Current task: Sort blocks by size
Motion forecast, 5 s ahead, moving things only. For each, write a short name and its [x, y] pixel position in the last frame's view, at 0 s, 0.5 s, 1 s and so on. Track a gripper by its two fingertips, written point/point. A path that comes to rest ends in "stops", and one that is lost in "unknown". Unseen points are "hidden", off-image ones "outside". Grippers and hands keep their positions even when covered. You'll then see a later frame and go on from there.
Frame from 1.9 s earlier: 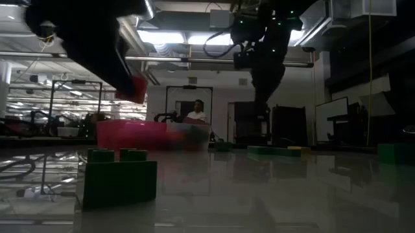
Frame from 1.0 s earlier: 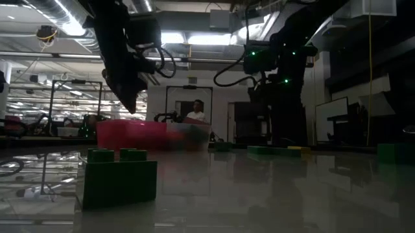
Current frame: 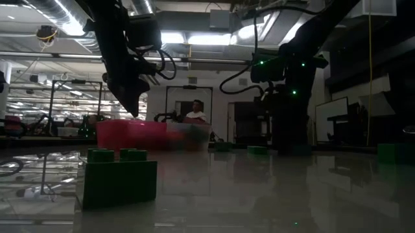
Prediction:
long green block: [294, 151] [296, 149] [300, 148] [305, 150] [306, 150] [306, 150] [306, 150] [306, 150] [307, 150] [303, 150] [235, 118]
flat green block: [257, 150] [257, 150] [257, 150] [257, 150] [257, 150] [257, 150] [257, 150] [257, 150] [257, 150] [257, 150] [247, 150]
robot's right gripper: [285, 154]/[288, 153] [285, 146]/[284, 146] [298, 147]/[292, 147] [313, 148]/[301, 148] [310, 144]/[299, 144] [295, 133]/[297, 134] [303, 139]/[309, 137] [301, 138]/[309, 136] [305, 144]/[313, 141] [305, 152]/[309, 151] [226, 111]/[229, 113]

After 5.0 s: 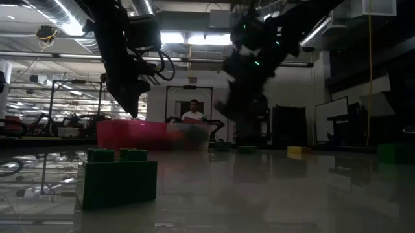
square green block: [119, 179] [119, 179] [119, 179] [119, 179] [119, 179] [119, 179] [119, 179] [110, 179] hidden hidden hidden
long green block: [235, 118] [190, 95] [185, 113] [180, 126] stops
robot's left gripper: [129, 111]/[135, 116] [131, 111]/[137, 115] [131, 111]/[137, 115] [133, 112]/[139, 116] [148, 108]/[149, 109] [149, 56]/[124, 34] [141, 107]/[65, 103] [135, 187]/[44, 214] [187, 123]/[166, 127] [183, 75]/[181, 75] [143, 101]/[143, 103]
robot's right gripper: [226, 111]/[229, 113] [185, 90]/[188, 92] [180, 103]/[184, 105] [178, 92]/[185, 95] [211, 61]/[214, 63] [254, 71]/[254, 74] [272, 72]/[273, 77] [272, 71]/[274, 77] [297, 73]/[296, 78] [298, 73]/[293, 78] [341, 94]/[334, 99]

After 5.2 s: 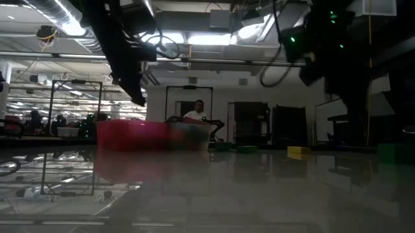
small blue block: hidden hidden hidden hidden hidden [376, 151] [357, 151] [300, 119] [225, 65] [222, 37] [219, 16]
robot's left gripper: [141, 103]/[142, 105] [140, 103]/[141, 105] [139, 103]/[142, 105] [139, 103]/[142, 105] [139, 103]/[142, 105] [139, 103]/[142, 105] [146, 100]/[150, 101] [176, 81]/[181, 76] [188, 64]/[194, 51] [203, 38]/[207, 20] [207, 24]/[210, 4]
robot's right gripper: [365, 105]/[360, 110] [411, 129]/[404, 132] [406, 129]/[400, 134] [405, 131]/[399, 134] outside/[408, 143] [395, 149]/[384, 148] [376, 150]/[368, 149] [300, 136]/[297, 137] [226, 60]/[225, 62] [218, 21]/[218, 22] [218, 9]/[219, 8]

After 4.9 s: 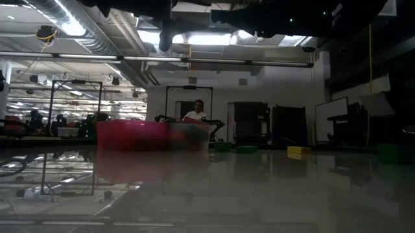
small blue block: [219, 16] [219, 16] [218, 16] [215, 20] [184, 73] [145, 108] hidden hidden hidden hidden hidden
robot's left gripper: [207, 26]/[210, 7] [219, 25]/[222, 5] [221, 21]/[223, 13] [219, 29]/[220, 22] [186, 75]/[188, 71] [140, 107]/[142, 106] [154, 99]/[162, 97] [218, 84]/[226, 78] [244, 123]/[256, 121] [242, 145]/[254, 145] [246, 141]/[259, 140]
robot's right gripper: [218, 9]/[218, 10] [218, 8]/[219, 8] [218, 9]/[219, 8] [217, 19]/[222, 20] [233, 77]/[237, 74] [252, 104]/[250, 98] [254, 105]/[251, 99] [260, 110]/[259, 102] [278, 108]/[273, 100] [286, 109]/[279, 101] [286, 109]/[279, 101]

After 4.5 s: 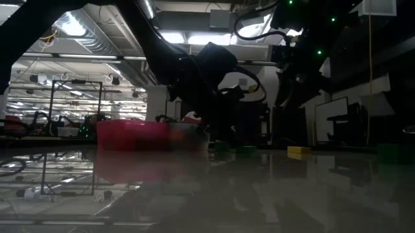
flat green block: [247, 150] [247, 150] [247, 150] [245, 150] [242, 150] [222, 142] [198, 133] [173, 124] [170, 121] [172, 121] [174, 120]
robot's left gripper: [241, 145]/[254, 145] [248, 139]/[260, 139] [239, 141]/[252, 141] [238, 147]/[251, 148] [238, 151]/[245, 151] [242, 115]/[248, 115] [185, 99]/[190, 101] [165, 114]/[170, 116] [158, 120]/[165, 123] stops
robot's right gripper: [286, 108]/[278, 101] [286, 109]/[279, 101] [287, 109]/[280, 101] [287, 109]/[280, 101] [287, 109]/[279, 101] [284, 108]/[284, 102] [287, 113]/[293, 109] [288, 115]/[297, 113] [286, 130]/[296, 127] [291, 139]/[305, 136] [295, 143]/[308, 140]

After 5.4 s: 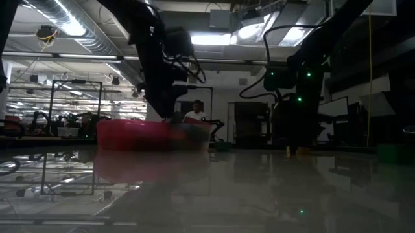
long yellow block: [298, 150] [270, 140] [238, 116] [214, 105] [192, 106] [183, 111] [183, 119] stops
robot's left gripper: [164, 117]/[171, 120] [164, 90]/[171, 91] [162, 86]/[169, 87] [162, 86]/[169, 87] [162, 87]/[169, 87] [155, 89]/[162, 90] [157, 88]/[165, 88] [161, 84]/[168, 84] [166, 85]/[171, 85] stops
robot's right gripper: [297, 153]/[309, 151] [286, 148]/[290, 148] [226, 103]/[230, 106] [210, 79]/[214, 84] [191, 85]/[195, 89] [183, 109]/[188, 112] [181, 109]/[189, 113] [189, 93]/[196, 95] [228, 106]/[227, 102] [228, 133]/[224, 128] [231, 146]/[226, 141]

